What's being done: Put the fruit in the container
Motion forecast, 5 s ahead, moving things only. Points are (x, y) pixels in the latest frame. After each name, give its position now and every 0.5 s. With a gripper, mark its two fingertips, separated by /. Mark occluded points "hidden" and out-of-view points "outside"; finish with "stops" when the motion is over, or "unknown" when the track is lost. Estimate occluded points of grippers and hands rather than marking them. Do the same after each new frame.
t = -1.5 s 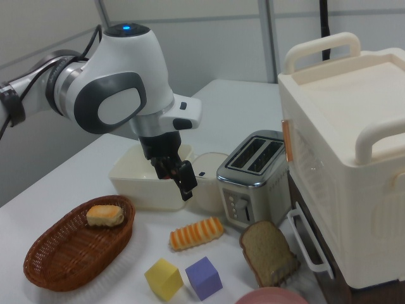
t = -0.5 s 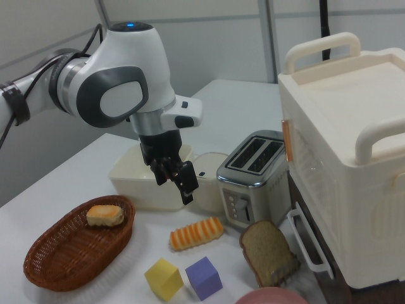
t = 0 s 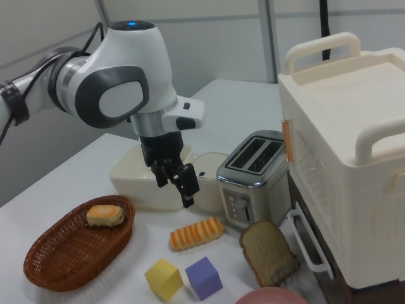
gripper: (189, 205)/(165, 186) (162, 245)/(142, 221) (160, 287)/(144, 257) outside/(154, 270) outside/(163, 303) outside outside outside outside outside outside

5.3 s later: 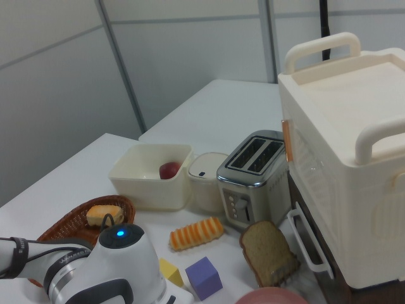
yellow banana: hidden hidden hidden hidden (149, 174) (161, 159) (163, 156) hidden hidden hidden hidden
gripper: outside outside outside/(176, 303) (153, 213)/(148, 205) (155, 178)/(150, 171) (168, 161)/(163, 155) (175, 158)/(171, 153) (163, 159)/(158, 154) (162, 167)/(155, 161) (164, 160)/(151, 147) (152, 158)/(138, 148)

